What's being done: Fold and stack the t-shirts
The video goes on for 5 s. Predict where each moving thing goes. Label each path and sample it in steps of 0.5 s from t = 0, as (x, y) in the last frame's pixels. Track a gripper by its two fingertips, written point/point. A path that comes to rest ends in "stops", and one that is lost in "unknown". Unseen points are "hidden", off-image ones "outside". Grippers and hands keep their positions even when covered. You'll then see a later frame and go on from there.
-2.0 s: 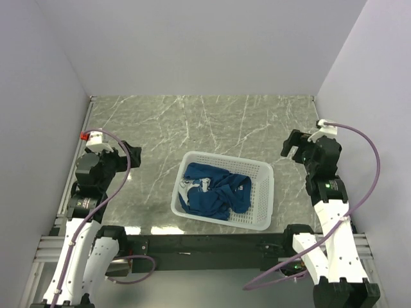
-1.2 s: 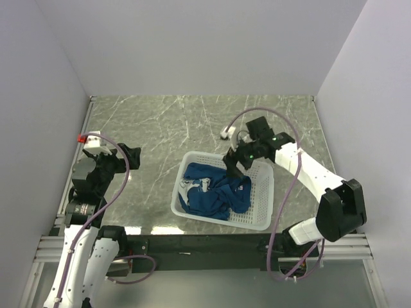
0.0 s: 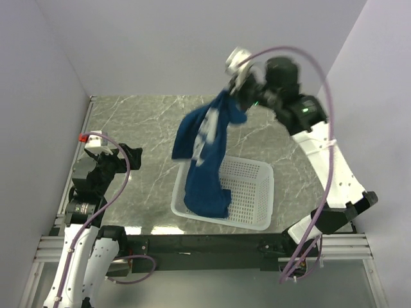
blue t-shirt with white print: (207, 153) (239, 117) (235, 128) (223, 151) (223, 151) (223, 151) (222, 150) (221, 146) (225, 138) stops
robot's left gripper: (119, 149)/(140, 148) (119, 150)/(141, 148) (119, 149)/(141, 148) (120, 149)/(142, 148) (121, 150)/(143, 149) (122, 150)/(143, 149) (122, 150)/(143, 149) (122, 150)/(143, 149) (123, 150)/(144, 149) (123, 149)/(144, 149) (133, 151)/(152, 152)
robot's right gripper: (226, 92)/(226, 92) (257, 41)/(257, 41) (242, 63)/(242, 63) (224, 128)/(236, 116) (233, 175)/(238, 159) (238, 184)/(242, 171) (231, 184)/(235, 174) (226, 136)/(226, 136) (241, 106)/(241, 106) (242, 88)/(242, 88) (224, 125)/(237, 115)

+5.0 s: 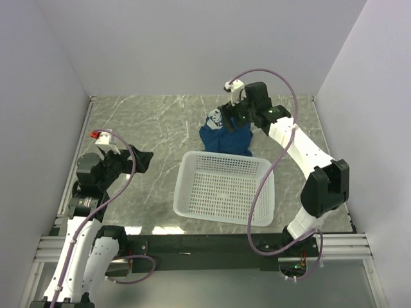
blue t-shirt with white print: (226, 137) (226, 137) (226, 137) (226, 137) (226, 137) (226, 137) (226, 137) (226, 137) (226, 138) (245, 140) (266, 145)
white plastic basket: (224, 189) (215, 177) (205, 165) (163, 138) (120, 125) (101, 116) stops
robot's left gripper: (133, 151)/(152, 152) (170, 182)/(187, 182) (187, 186)/(190, 186) (132, 163)/(134, 160) (100, 166)/(100, 163) (97, 147)/(97, 139) (97, 138)/(107, 121) (125, 158)/(141, 152) (125, 157)/(141, 153) (124, 157)/(141, 153) (135, 157)/(149, 155)
robot's right gripper: (224, 125)/(237, 115) (246, 177)/(256, 163) (256, 170)/(267, 159) (261, 167)/(272, 155) (262, 166)/(273, 156) (262, 167)/(273, 157) (259, 171)/(268, 162) (215, 145)/(227, 142) (221, 147)/(234, 147) (232, 146)/(232, 146) (310, 154)/(331, 153)

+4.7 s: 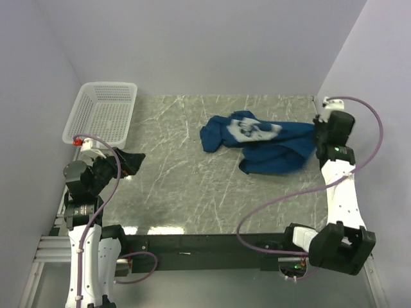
blue t-shirt with white print: (262, 141) (269, 148) (275, 153) (272, 153) (257, 153) (233, 165) (219, 180) stops
robot's left gripper: (127, 156)/(143, 154) (171, 162)/(185, 160) (208, 137)/(223, 137) (214, 137)/(225, 137) (196, 137)/(196, 137) (169, 197)/(176, 195) (158, 170)/(170, 164) (157, 160)/(169, 154) (151, 171)/(162, 165) (151, 173)/(163, 167) (152, 176)/(163, 171)
robot's right gripper: (315, 134)/(319, 134) (280, 167)/(294, 156) (256, 183)/(264, 172) (249, 182)/(258, 174) (275, 168)/(275, 168) (305, 208)/(310, 201) (284, 181)/(292, 172) (277, 148)/(286, 147) (270, 148)/(270, 148) (242, 176)/(247, 168) (247, 176)/(252, 170)

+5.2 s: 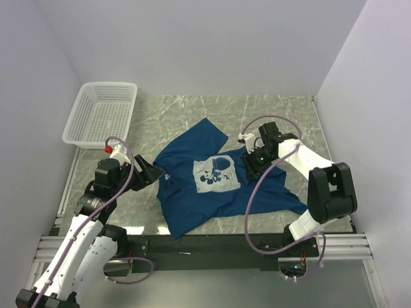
robot's right gripper: (247, 179)/(254, 174) (249, 178)/(249, 178) (250, 174)/(253, 169) (257, 182)/(260, 174) (247, 177)/(248, 172) (244, 166)/(244, 166) (236, 211)/(234, 195) (241, 202)/(241, 189) (239, 205)/(238, 194) (239, 200)/(239, 200) (238, 195)/(238, 193)

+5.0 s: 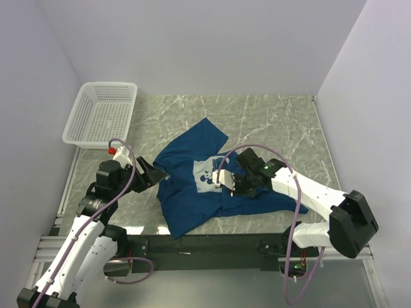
robot's left gripper: (155, 179)/(166, 173) (155, 179)/(166, 173) (155, 179)/(166, 173) (155, 179)/(166, 173) (156, 180)/(167, 174) (158, 173)/(170, 166) (165, 140)/(175, 137) (170, 129)/(181, 127) (183, 125)/(193, 122) (194, 127)/(199, 125) (199, 127)/(199, 127)
robot's right gripper: (238, 195)/(238, 193) (238, 203)/(238, 197) (239, 201)/(239, 201) (247, 181)/(247, 181) (296, 117)/(314, 108) (262, 166)/(271, 158) (266, 170)/(278, 161) (286, 167)/(300, 164) (278, 140)/(291, 141) (278, 139)/(278, 139) (278, 137)/(278, 137)

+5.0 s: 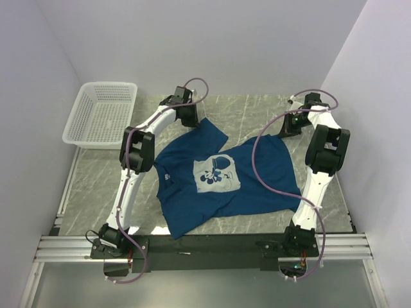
blue t-shirt with white print: (222, 178) (223, 166) (225, 148) (225, 148) (225, 148) (225, 148) (231, 155) (231, 160) (231, 161) (231, 165) (231, 175)
robot's left gripper: (199, 127)/(199, 127) (179, 114)/(179, 114) (171, 93)/(180, 87) (171, 142)/(181, 136) (166, 200)/(176, 190) (177, 192)/(177, 192) (173, 188)/(173, 188) (165, 194)/(175, 188) (163, 161)/(173, 156) (166, 169)/(166, 169) (157, 185)/(164, 180)
robot's right gripper: (278, 137)/(278, 137) (287, 118)/(287, 118) (281, 113)/(297, 114) (293, 170)/(309, 164) (290, 178)/(302, 175) (290, 174)/(291, 174) (308, 178)/(308, 178) (302, 183)/(315, 177) (286, 166)/(298, 166) (297, 169)/(298, 169) (300, 183)/(306, 182)

